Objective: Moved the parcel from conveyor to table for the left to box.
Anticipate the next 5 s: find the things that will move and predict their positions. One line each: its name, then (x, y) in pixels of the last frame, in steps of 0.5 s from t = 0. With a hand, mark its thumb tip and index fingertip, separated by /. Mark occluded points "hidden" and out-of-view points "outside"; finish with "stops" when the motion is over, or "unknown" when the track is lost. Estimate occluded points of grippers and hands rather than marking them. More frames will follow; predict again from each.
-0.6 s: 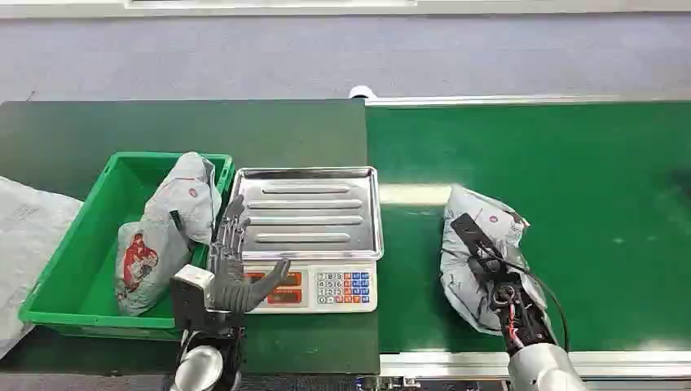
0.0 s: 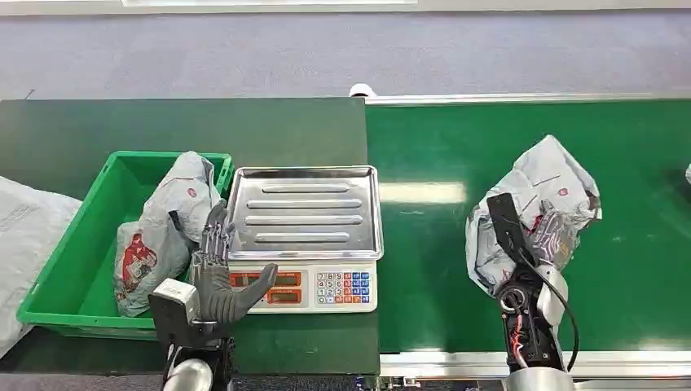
crumpled grey parcel with red print: (532, 214) (486, 202) (439, 191) (398, 185) (378, 200) (359, 216) (343, 229) stops
flat white parcel with red print: (689, 175) (687, 178) (684, 181) (682, 184) (679, 188) (676, 191) (673, 194) (670, 198) (667, 202) (665, 205) (662, 208)
left robot hand: (272, 267)/(222, 202) (279, 262)/(231, 196) (287, 258)/(239, 190) (292, 254)/(245, 186) (287, 256)/(241, 190) (283, 257)/(236, 194) (279, 257)/(231, 194) (279, 252)/(226, 180) (318, 244)/(292, 178) (373, 245)/(390, 197) (387, 248)/(408, 205)
right robot hand: (513, 221)/(547, 205) (470, 210)/(503, 189) (428, 198)/(459, 173) (391, 191)/(418, 159) (375, 200)/(393, 158) (358, 209)/(368, 156) (347, 217)/(353, 150) (356, 219)/(381, 132) (360, 227)/(399, 130) (361, 238)/(406, 132) (378, 232)/(432, 131)

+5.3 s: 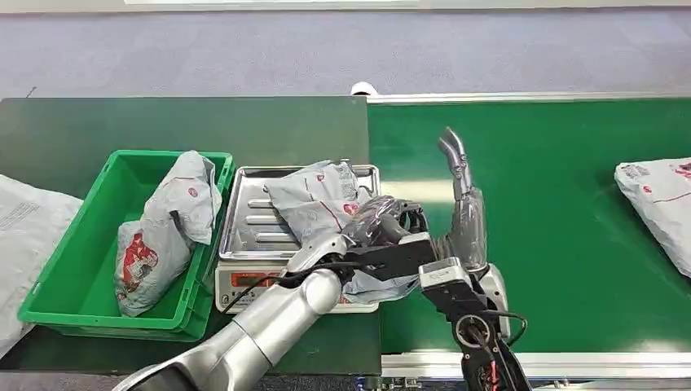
crumpled grey parcel with red print: (342, 230) (342, 230) (342, 230) (344, 230) (337, 229) (326, 228) (328, 227) (329, 226) (274, 192) (158, 193) (129, 228)
flat white parcel with red print: (661, 210) (658, 213) (655, 216) (652, 219) (650, 221) (647, 221) (644, 223) (639, 223) (634, 223) (627, 223) (620, 223)
left robot hand: (395, 251)/(419, 211) (387, 243)/(412, 199) (374, 235)/(396, 186) (346, 220)/(344, 171) (321, 208)/(303, 163) (311, 207)/(292, 167) (321, 221)/(315, 197) (322, 221)/(313, 201) (253, 194)/(228, 178) (145, 199)/(107, 192) (102, 219)/(33, 213)
right robot hand: (389, 228)/(447, 130) (366, 226)/(422, 123) (358, 222)/(419, 120) (409, 216)/(505, 130) (477, 222)/(606, 164) (539, 240)/(687, 213) (543, 241)/(686, 221) (546, 240)/(687, 224) (553, 250)/(689, 239) (558, 264)/(681, 259) (557, 266)/(686, 259)

